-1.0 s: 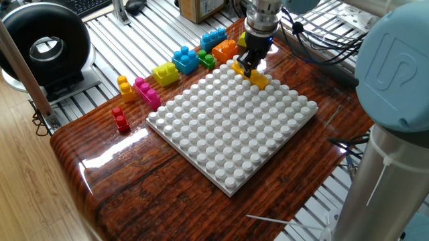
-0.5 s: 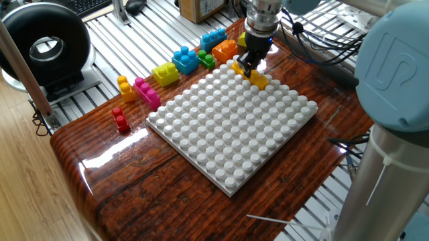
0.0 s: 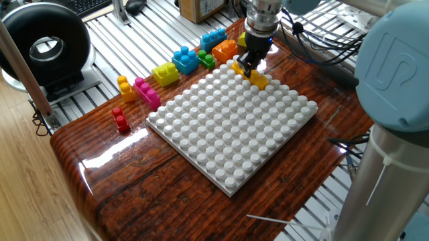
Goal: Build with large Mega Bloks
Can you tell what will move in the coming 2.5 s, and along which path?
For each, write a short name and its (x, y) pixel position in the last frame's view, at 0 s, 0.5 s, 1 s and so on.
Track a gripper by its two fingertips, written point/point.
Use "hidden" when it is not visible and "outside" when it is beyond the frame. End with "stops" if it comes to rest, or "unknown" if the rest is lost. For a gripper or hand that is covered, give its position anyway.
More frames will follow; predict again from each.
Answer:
gripper: (245, 77)/(252, 71) (244, 77)/(253, 71) (247, 74)/(255, 68) (254, 67)/(258, 63) (258, 60)/(258, 60) (262, 55)/(262, 55)

